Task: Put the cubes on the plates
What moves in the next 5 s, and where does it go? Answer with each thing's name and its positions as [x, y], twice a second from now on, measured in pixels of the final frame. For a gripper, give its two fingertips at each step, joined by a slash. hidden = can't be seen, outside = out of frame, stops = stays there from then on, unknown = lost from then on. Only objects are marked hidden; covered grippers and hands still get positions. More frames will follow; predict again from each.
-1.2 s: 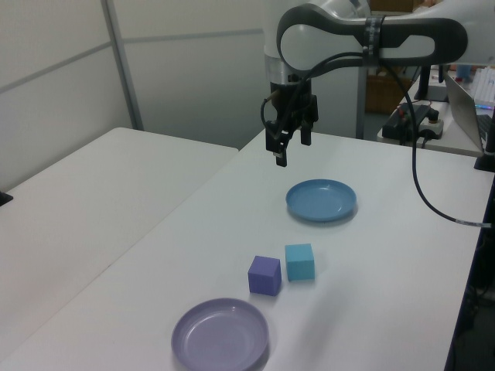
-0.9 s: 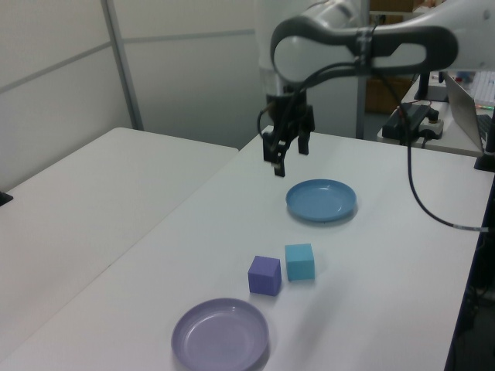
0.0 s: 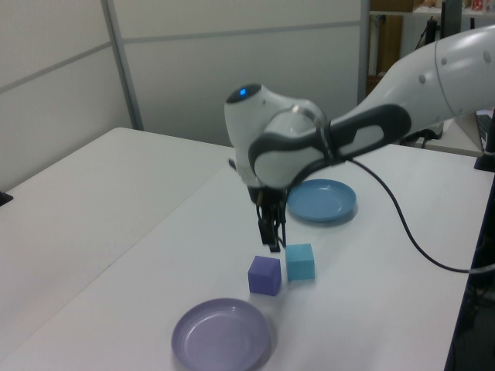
purple cube: [265, 275] [265, 275] [261, 270] [241, 274] [223, 307] [220, 318] stops
gripper: [281, 225]/[276, 252] [270, 256]/[264, 283] [269, 260]/[262, 281] [247, 250]/[238, 267] [223, 292]/[213, 312] [226, 287]/[208, 321] [248, 240]/[236, 271] [284, 207]/[283, 233] [306, 223]/[314, 246] [313, 236]/[322, 259] [308, 247]/[313, 269]

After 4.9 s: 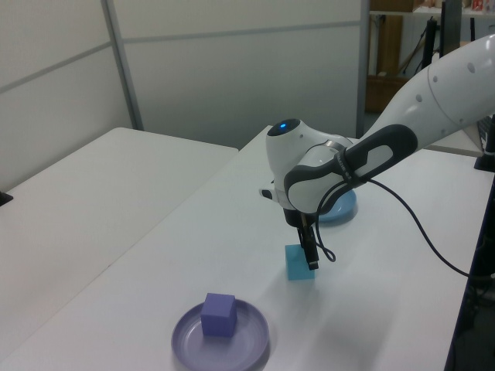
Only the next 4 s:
light blue cube: [300, 262] [296, 250] [299, 201] [320, 179] [313, 188] [307, 196] stops
gripper: [308, 244]/[314, 268] [303, 248]/[306, 263] [315, 185]/[311, 197] [332, 179]/[326, 189] [327, 175]/[318, 187] [329, 152]/[317, 166] [308, 154]/[284, 173] [299, 162]/[276, 182] [297, 160]/[274, 179]

